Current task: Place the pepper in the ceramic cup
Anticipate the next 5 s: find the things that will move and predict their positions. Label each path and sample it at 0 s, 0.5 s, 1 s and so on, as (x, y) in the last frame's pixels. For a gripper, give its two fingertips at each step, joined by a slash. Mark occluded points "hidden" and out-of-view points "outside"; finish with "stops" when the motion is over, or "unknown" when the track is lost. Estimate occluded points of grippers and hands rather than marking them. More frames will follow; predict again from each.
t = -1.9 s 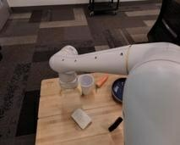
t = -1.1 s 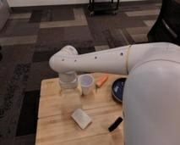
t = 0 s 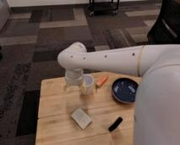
orange pepper: (102, 82) (102, 82) (102, 82) (102, 82) (102, 82) (102, 82) (102, 82) (102, 82) (101, 82) (99, 78) (97, 73)
robot's right gripper: (68, 91)/(85, 91) (84, 81)/(101, 84) (92, 78)/(109, 82) (93, 77)/(110, 82) (94, 75)/(110, 80) (95, 73)/(109, 78) (93, 75)/(107, 80) (94, 78)/(108, 82) (94, 80)/(107, 85) (95, 82)/(104, 85) (98, 79)/(99, 79)

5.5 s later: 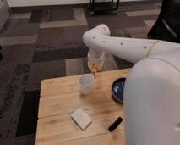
orange pepper: (95, 68) (85, 70) (83, 75) (87, 81) (87, 78) (87, 75) (87, 76) (85, 78) (85, 80) (85, 81) (86, 81)
robot's right gripper: (96, 69)/(97, 70) (87, 71)/(88, 71) (84, 77)/(86, 77) (88, 81)/(89, 81) (88, 79)/(89, 79) (88, 75)/(89, 75) (88, 76)/(89, 76) (86, 79)/(88, 79) (85, 81)/(86, 81) (79, 81)/(91, 81) (76, 81)/(95, 80)

